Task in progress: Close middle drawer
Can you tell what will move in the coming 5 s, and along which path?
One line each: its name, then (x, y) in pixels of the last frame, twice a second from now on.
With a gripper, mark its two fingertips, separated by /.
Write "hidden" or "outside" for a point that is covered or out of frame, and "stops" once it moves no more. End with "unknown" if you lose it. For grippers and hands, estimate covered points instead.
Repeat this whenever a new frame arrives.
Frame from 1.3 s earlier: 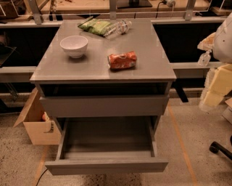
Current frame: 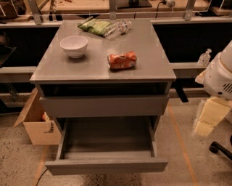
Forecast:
robot gripper: (197, 138)/(196, 80) (186, 167)/(194, 109) (182, 177)/(194, 118) (168, 184)/(183, 131) (154, 185)/(171, 145) (146, 185)/(162, 151) (143, 184)/(157, 153) (142, 182)/(153, 154) (141, 181)/(152, 154) (139, 180)/(151, 155) (136, 179)/(149, 156)

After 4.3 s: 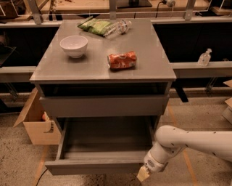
gray middle drawer: (107, 145) (107, 145) (107, 144) (106, 140) (106, 135) (106, 131) (106, 130) (106, 128) (106, 125) (106, 122) (106, 119)
robot gripper: (140, 181)/(152, 154) (137, 179)/(150, 156) (134, 176)/(148, 155) (132, 171)/(146, 152) (129, 162)/(143, 146) (128, 157)/(142, 142) (127, 154)/(142, 141) (127, 149)/(142, 138) (127, 144)/(141, 134) (126, 138)/(140, 130) (126, 134)/(140, 127)

